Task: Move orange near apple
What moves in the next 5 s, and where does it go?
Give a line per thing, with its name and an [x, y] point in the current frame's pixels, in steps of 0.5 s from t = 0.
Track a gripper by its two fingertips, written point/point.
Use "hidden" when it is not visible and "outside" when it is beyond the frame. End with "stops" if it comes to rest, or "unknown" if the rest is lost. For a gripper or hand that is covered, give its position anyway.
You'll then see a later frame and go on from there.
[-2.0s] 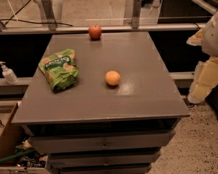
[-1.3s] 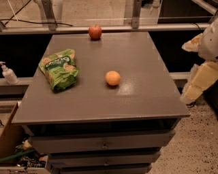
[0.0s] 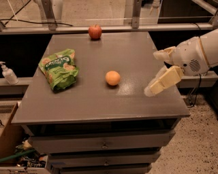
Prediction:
orange: [113, 78] [113, 78] [113, 78] [113, 78] [113, 78] [113, 78] [113, 78] [113, 77] [114, 74] [116, 72] [116, 65]
robot gripper: [146, 93]/[154, 54] [139, 97]/[148, 58] [129, 102]/[142, 64] [121, 100]/[138, 66] [113, 96]/[131, 66] [107, 95]/[126, 66] [102, 91]/[119, 68] [103, 84]/[112, 70] [105, 80]/[114, 68] [107, 76]/[115, 65] [108, 69]/[115, 59]

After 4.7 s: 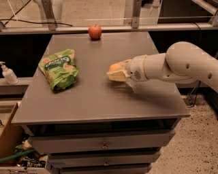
orange: [116, 71] [116, 62] [115, 53] [115, 45] [114, 37] [110, 35] [106, 36] [103, 37] stops
robot gripper: [108, 75]/[116, 64] [108, 66]/[115, 56] [107, 57]/[115, 48] [107, 48]/[114, 40] [107, 40]/[114, 33] [103, 38]/[110, 31] [99, 38]/[106, 32] [96, 39]/[103, 33] stops

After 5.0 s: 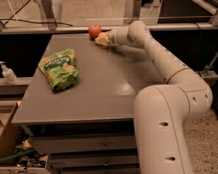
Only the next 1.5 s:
robot gripper: [95, 40]/[104, 33] [95, 43]/[108, 33] [94, 46]/[113, 33] [108, 49]/[128, 33]

